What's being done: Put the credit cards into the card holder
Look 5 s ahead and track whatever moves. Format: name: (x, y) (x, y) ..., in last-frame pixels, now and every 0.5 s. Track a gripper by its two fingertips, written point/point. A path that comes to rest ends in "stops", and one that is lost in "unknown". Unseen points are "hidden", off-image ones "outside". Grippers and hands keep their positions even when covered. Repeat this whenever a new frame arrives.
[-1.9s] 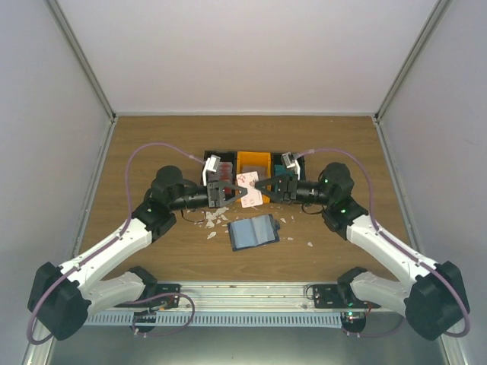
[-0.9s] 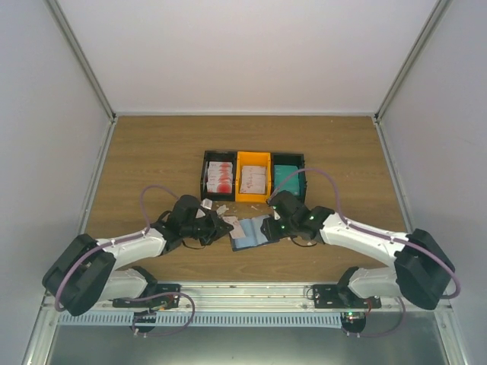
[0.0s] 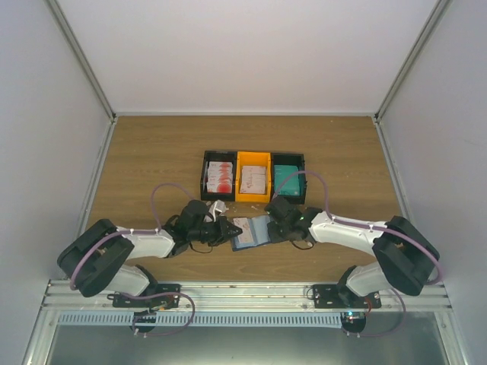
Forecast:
white card with red floral print: (243, 230) (246, 231) (249, 231) (253, 231) (256, 231) (259, 229) (263, 228) (265, 228) stops
robot's left gripper: (241, 231)/(241, 231) (244, 232)/(245, 232) (248, 232)/(248, 231) (251, 231)/(251, 231) (253, 233)/(253, 233) (257, 231)/(258, 230) (261, 230)/(262, 230) (264, 229)/(265, 229) (258, 231)/(265, 228) (252, 231)/(259, 228) (256, 228)/(262, 226)
robot's right gripper: (272, 232)/(280, 230) (273, 233)/(280, 232) (272, 233)/(279, 232) (270, 234)/(279, 232) (267, 236)/(281, 234) (266, 235)/(281, 235) (266, 235)/(281, 235) (266, 234)/(281, 234) (272, 226)/(287, 226) (274, 221)/(289, 221) (274, 230)/(284, 230)

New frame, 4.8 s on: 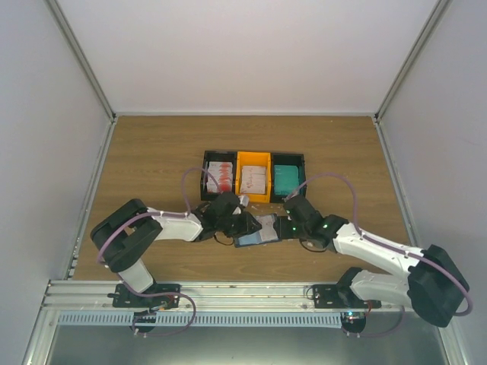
robot's left gripper: (256, 228)/(261, 227) (258, 227)/(261, 227) (260, 227)/(262, 226) (240, 207)/(252, 205) (197, 201)/(209, 195) (197, 204)/(206, 199) (199, 206)/(207, 201) (202, 207)/(210, 202) (201, 205)/(210, 198) stops
robot's right gripper: (274, 225)/(285, 225) (275, 235)/(284, 234) (273, 234)/(281, 234) (274, 182)/(289, 180) (246, 178)/(253, 172) (245, 188)/(252, 182) (244, 189)/(251, 182) (243, 192)/(248, 187) (244, 187)/(252, 178) (245, 190)/(251, 182) (245, 193)/(249, 187)

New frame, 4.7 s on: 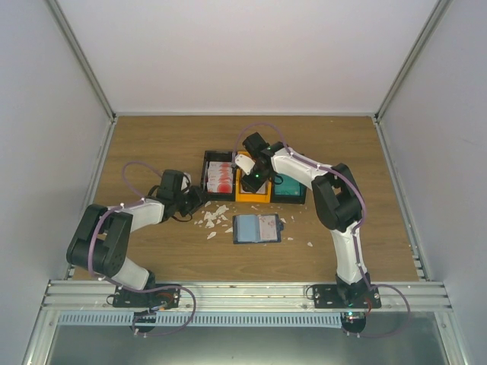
white card with red floral print: (253, 179) (254, 181) (254, 182) (254, 182) (255, 182) (255, 182) (256, 182) (256, 182) (256, 182) (254, 178) (253, 165)
robot's left gripper: (203, 202)/(210, 196) (204, 201)/(211, 195) (205, 201)/(212, 195) (210, 201)/(217, 195) (211, 201)/(219, 195) (214, 202)/(222, 196) (220, 200)/(228, 195) (221, 200)/(229, 194) (221, 200)/(229, 195) (221, 200)/(229, 194) (216, 195)/(226, 189)
robot's right gripper: (245, 190)/(251, 183) (244, 194)/(249, 187) (245, 195)/(250, 187) (244, 193)/(248, 188) (248, 192)/(252, 186) (247, 191)/(252, 183) (247, 188)/(250, 183) (246, 197)/(249, 192) (247, 197)/(250, 192) (250, 185)/(251, 184) (256, 166)/(256, 165)

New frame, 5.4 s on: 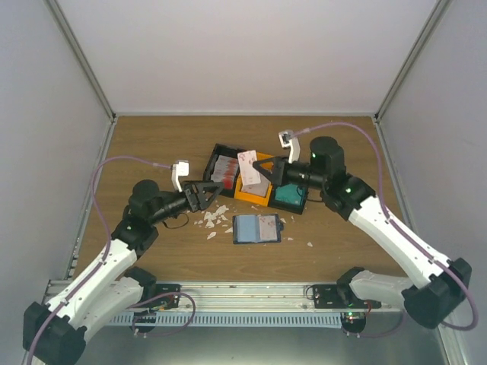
white card with red floral print: (249, 168) (248, 193) (249, 203) (253, 205) (259, 221) (262, 226) (263, 228) (264, 228) (263, 228) (262, 228) (260, 226)
robot's left gripper: (213, 182)/(223, 185) (235, 195)/(236, 196) (241, 200)/(241, 200) (244, 201)/(244, 201) (232, 214)/(240, 209) (231, 230)/(236, 229) (234, 227)/(239, 226) stops
robot's right gripper: (254, 164)/(254, 164) (255, 192)/(255, 192) (255, 199)/(255, 199) (256, 201)/(256, 201) (262, 217)/(262, 217) (265, 224)/(265, 224) (265, 223)/(266, 223) (265, 227)/(265, 227) (268, 223)/(269, 223) (265, 223)/(266, 224) (263, 223)/(264, 223)

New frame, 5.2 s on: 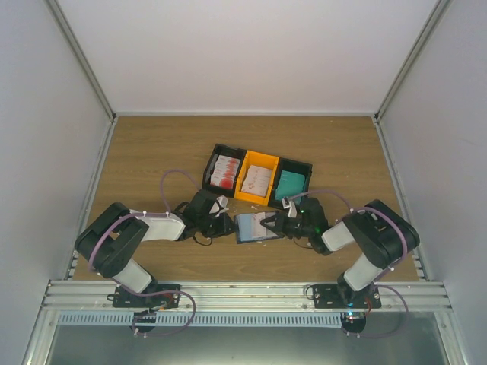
white card with red floral print: (259, 225) (257, 225) (256, 226) (255, 226) (254, 227) (252, 227) (251, 227) (251, 227) (250, 226) (246, 226) (244, 225)
robot's right gripper: (261, 222)/(262, 223) (258, 222)/(261, 224) (256, 221)/(265, 225) (252, 220)/(268, 224) (246, 221)/(263, 223) (243, 224)/(260, 225) (240, 226)/(257, 224) (256, 211)/(274, 211) (276, 228)/(287, 227) (271, 231)/(277, 230) (268, 233)/(275, 232)

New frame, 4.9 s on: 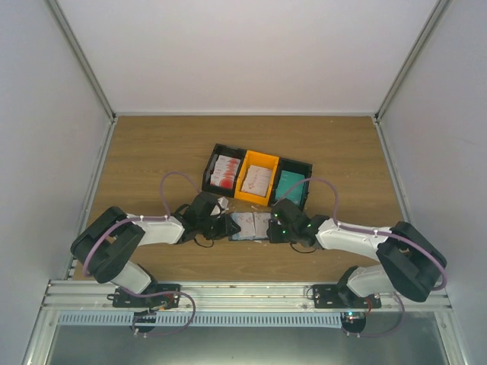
white card with red floral print: (244, 225) (243, 225) (243, 225) (243, 224) (243, 224) (244, 223) (248, 222) (252, 222) (256, 223) (260, 225) (261, 225)
robot's left gripper: (235, 230)/(240, 229) (232, 226)/(238, 224) (233, 229)/(238, 228) (233, 230)/(238, 228) (233, 228)/(239, 227) (233, 227)/(240, 225) (240, 229)/(244, 228) (250, 226)/(258, 225) (246, 214)/(260, 215) (216, 199)/(226, 197) (208, 198)/(215, 195)
robot's right gripper: (267, 233)/(274, 232) (261, 227)/(273, 226) (253, 233)/(259, 231) (251, 231)/(254, 230) (251, 231)/(254, 231) (251, 231)/(254, 231) (251, 231)/(254, 230) (262, 214)/(273, 214) (285, 194)/(299, 195) (286, 183)/(295, 182) (278, 188)/(286, 186)

